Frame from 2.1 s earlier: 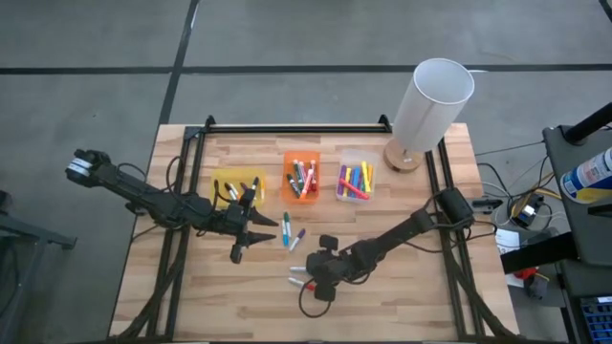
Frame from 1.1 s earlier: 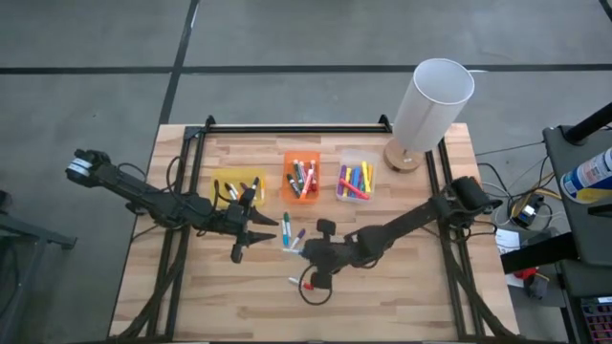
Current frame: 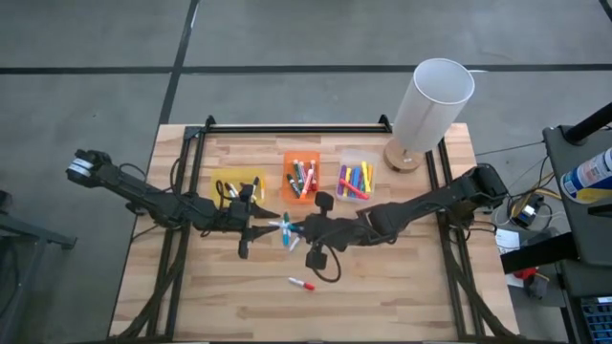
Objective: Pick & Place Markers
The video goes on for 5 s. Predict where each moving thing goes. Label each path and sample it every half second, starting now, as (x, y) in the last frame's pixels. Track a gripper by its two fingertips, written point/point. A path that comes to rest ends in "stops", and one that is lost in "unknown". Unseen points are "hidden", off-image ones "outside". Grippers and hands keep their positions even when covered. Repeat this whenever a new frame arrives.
white marker with blue cap: (285, 226) (284, 221) (280, 214) (265, 200) (251, 186) (253, 188) (255, 189) stops
robot's left gripper: (279, 215)/(279, 226) (279, 220)/(279, 222) (277, 205)/(278, 208) (253, 170)/(255, 171) (242, 175)/(244, 176) (242, 178)/(244, 179) (241, 173)/(247, 175) (261, 177)/(266, 182) (267, 183)/(272, 189) stops
robot's right gripper: (293, 228)/(293, 226) (292, 225)/(293, 223) (299, 230)/(302, 217) (304, 232)/(307, 218) (304, 232)/(307, 219) (303, 232)/(306, 218) (304, 233)/(308, 220) (302, 270)/(303, 257) (301, 287)/(303, 274) (304, 285)/(305, 274) (307, 279)/(307, 277)

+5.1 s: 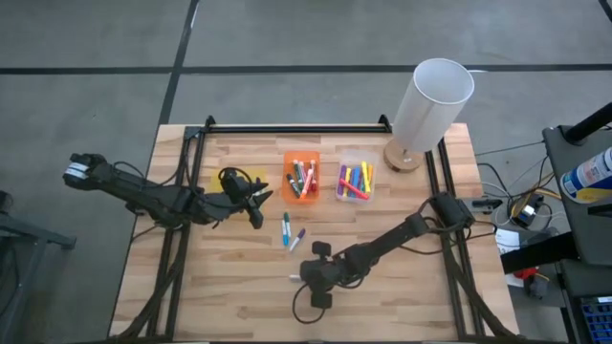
white marker with red cap: (303, 278) (299, 262) (298, 246) (296, 237) (290, 231) (285, 228) (285, 228) (284, 217) (256, 188) (244, 185) (245, 189)
robot's left gripper: (267, 183)/(272, 190) (276, 199)/(278, 206) (283, 222)/(282, 230) (284, 226)/(283, 234) (284, 225)/(283, 233) (285, 225)/(284, 233) (285, 227)/(285, 229) (284, 218)/(285, 220) (257, 174)/(258, 175) (244, 176)/(246, 177) (243, 176)/(248, 179)
robot's right gripper: (307, 277)/(307, 275) (302, 263)/(302, 261) (304, 246)/(304, 244) (299, 237)/(299, 235) (291, 230)/(291, 228) (290, 229)/(290, 227) (290, 228)/(290, 226) (292, 229)/(293, 220) (300, 232)/(302, 220) stops

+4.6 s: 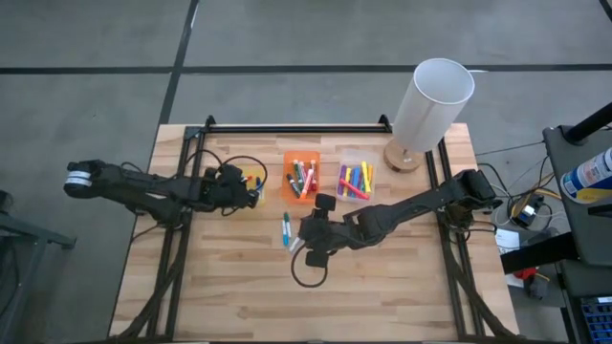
white marker with purple cap: (297, 240) (297, 240) (297, 240) (298, 240) (298, 239) (298, 239) (303, 242) (307, 244) (302, 234) (293, 223) (288, 224)
white marker with light blue cap: (285, 232) (285, 232) (285, 232) (285, 232) (285, 232) (285, 232) (281, 229) (276, 226) stops
robot's left gripper: (244, 177)/(246, 178) (243, 176)/(249, 179) (260, 176)/(266, 180) (281, 198)/(283, 206) (283, 218)/(283, 227) stops
robot's right gripper: (300, 232)/(302, 220) (301, 233)/(304, 221) (302, 243)/(300, 232) (301, 238)/(298, 229) (299, 240)/(295, 231) (303, 241)/(300, 234) (303, 243)/(302, 240) (309, 249)/(309, 248) (308, 236)/(308, 234) (297, 224)/(297, 222) (296, 227)/(296, 225)

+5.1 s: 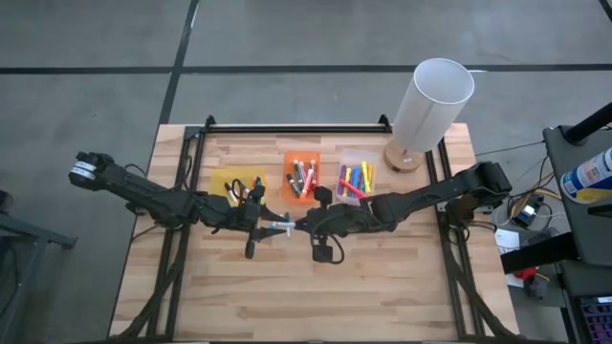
white marker with purple cap: (287, 225) (282, 214) (262, 191) (241, 182) hidden hidden (244, 192) stops
white marker with light blue cap: (274, 225) (274, 225) (274, 225) (274, 225) (274, 225) (274, 225) (274, 225) (274, 225) (270, 220) (255, 207) (238, 189)
robot's left gripper: (287, 221)/(286, 229) (287, 222)/(287, 225) (262, 177)/(263, 179) (247, 178)/(248, 179) (245, 177)/(250, 180) (273, 195)/(276, 199) (277, 221)/(279, 227) (273, 223)/(276, 228) (274, 225)/(275, 227) (257, 208)/(258, 209) (239, 188)/(240, 190)
robot's right gripper: (296, 227)/(296, 225) (294, 228)/(294, 223) (301, 233)/(301, 224) (302, 233)/(302, 224) (301, 233)/(302, 224) (308, 233)/(310, 226) (317, 234)/(318, 229) stops

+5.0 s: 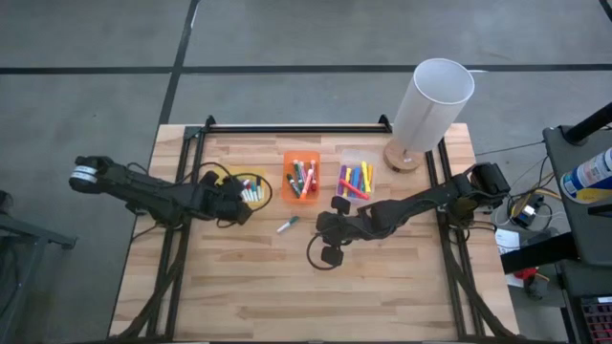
white marker with light blue cap: (238, 189) (245, 188) (247, 187) hidden (246, 187) (246, 187) (247, 188) (252, 191) stops
white marker with green cap: (288, 225) (288, 225) (288, 225) (288, 225) (288, 225) (288, 225) (290, 228) (294, 241) stops
robot's left gripper: (239, 188)/(240, 190) (237, 181)/(238, 182) (241, 178)/(247, 183) (278, 202)/(281, 208) (285, 215)/(288, 222) (285, 220)/(288, 226) (288, 224)/(288, 225) (292, 232)/(292, 232) (290, 244)/(291, 250) stops

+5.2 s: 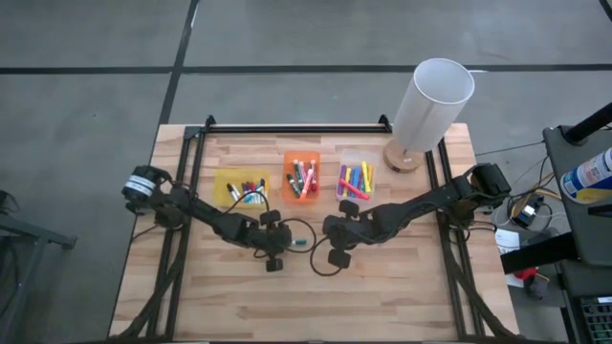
white marker with green cap: (294, 242) (270, 218) (246, 195) (245, 191) (247, 192) stops
robot's left gripper: (289, 243)/(289, 244) (282, 235)/(282, 236) (247, 191)/(248, 192) (237, 189)/(238, 191) (240, 186)/(244, 193) (268, 204)/(268, 205) (275, 220)/(275, 220) (251, 212)/(251, 212) (241, 207)/(241, 207) (233, 205)/(233, 205) (235, 206)/(235, 206)
robot's right gripper: (327, 237)/(327, 233) (327, 237)/(328, 233) (327, 237)/(328, 233) (327, 237)/(328, 233) (327, 237)/(328, 233) (323, 241)/(324, 237) (325, 239)/(325, 239) (332, 235)/(332, 235) (360, 231)/(360, 230) (386, 223)/(386, 223) (393, 224)/(393, 224)

